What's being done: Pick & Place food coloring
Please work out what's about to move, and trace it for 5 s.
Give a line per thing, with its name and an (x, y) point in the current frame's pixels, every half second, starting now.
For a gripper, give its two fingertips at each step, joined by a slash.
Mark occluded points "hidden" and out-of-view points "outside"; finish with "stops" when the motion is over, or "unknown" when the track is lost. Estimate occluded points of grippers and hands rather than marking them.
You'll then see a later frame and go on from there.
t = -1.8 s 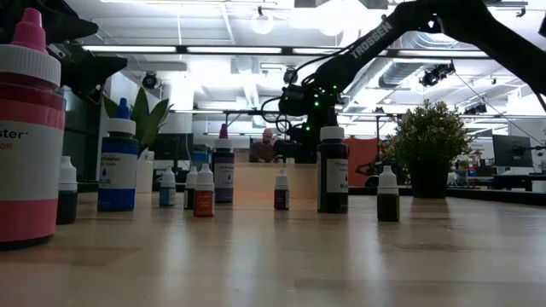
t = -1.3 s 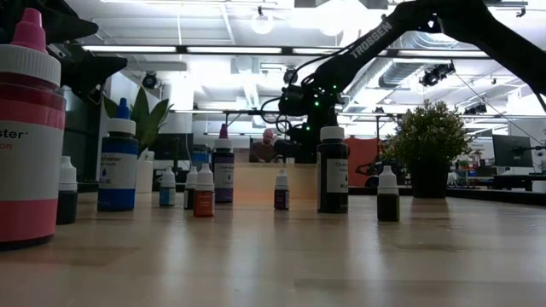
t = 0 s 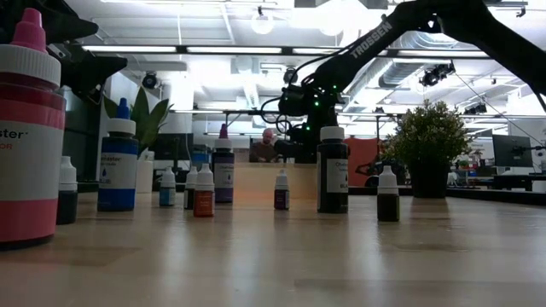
robot's right gripper: (303, 182)/(308, 182) (301, 183)/(310, 182) (302, 177)/(312, 176) (293, 135)/(301, 137) (275, 67)/(278, 74) (273, 30)/(273, 40) (236, 22)/(234, 34) (178, 55)/(182, 68) (139, 107)/(144, 115) (94, 144)/(100, 147) (72, 152)/(80, 153)

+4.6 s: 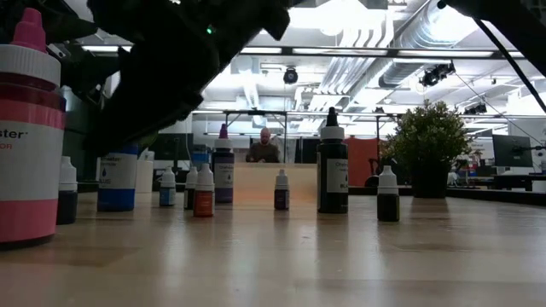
robot's right gripper: (88, 151)/(95, 152) (64, 152)/(73, 154) (59, 169)/(70, 168) (59, 177)/(69, 176) (57, 180)/(69, 179) (61, 183)/(66, 182) (67, 183)/(68, 183) (95, 166)/(102, 166) (187, 148)/(196, 150) (198, 154)/(215, 160) (198, 157)/(215, 163)

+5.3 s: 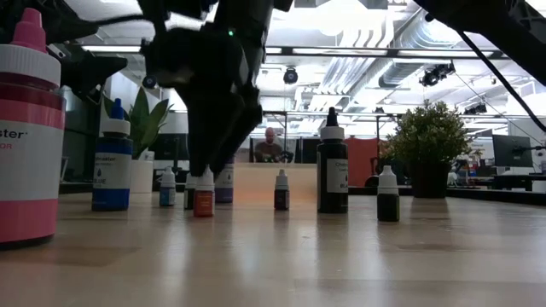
small red dropper bottle: (204, 191) (204, 191) (204, 191) (200, 191) (193, 190) (194, 180) (213, 136) (244, 89) (268, 103) (290, 133) (304, 150)
robot's right gripper: (200, 173)/(213, 176) (198, 184)/(210, 187) (206, 185)/(213, 187) (204, 184)/(209, 186) (198, 182)/(201, 183) (198, 182)/(201, 183) (220, 131)/(223, 133) (246, 75)/(249, 77) (278, 98)/(281, 99) (311, 124)/(313, 124) (300, 157)/(303, 157)

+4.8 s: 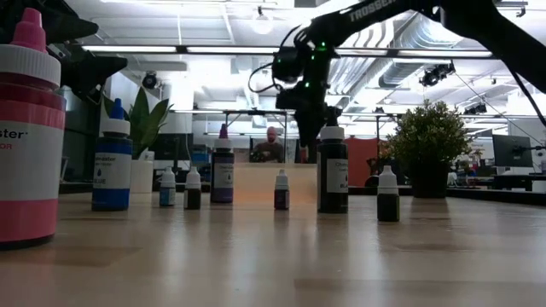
robot's right gripper: (304, 146)/(307, 147) (302, 167)/(305, 167) (299, 169)/(302, 169) (303, 173)/(305, 173) (307, 177)/(309, 177) (306, 179)/(308, 179) (307, 181)/(309, 181) (308, 181)/(312, 181) (296, 163)/(301, 163) (290, 104)/(293, 107) (345, 83)/(344, 89)

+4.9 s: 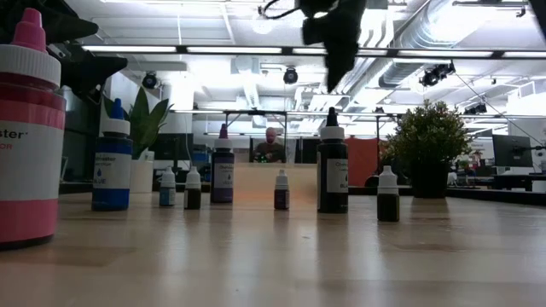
robot's right gripper: (329, 86)/(329, 91) (414, 92)/(409, 99) (458, 107)/(447, 116) (435, 90)/(416, 100) (415, 129)/(390, 141) (403, 174)/(383, 179) (398, 187)/(385, 190) (388, 185)/(380, 188) (389, 186)/(382, 188) stops

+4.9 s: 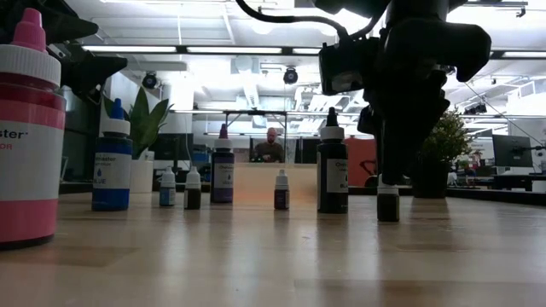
small dark olive dropper bottle: (388, 195) (389, 194) (337, 80) hidden (252, 5) (268, 43) (277, 104) (284, 153) hidden hidden hidden
robot's right gripper: (388, 186)/(385, 188) (388, 183)/(386, 185) (362, 86)/(361, 91) outside outside/(255, 0) (267, 39)/(269, 40) (278, 122)/(280, 123) (289, 157)/(292, 158) (305, 176)/(308, 177) stops

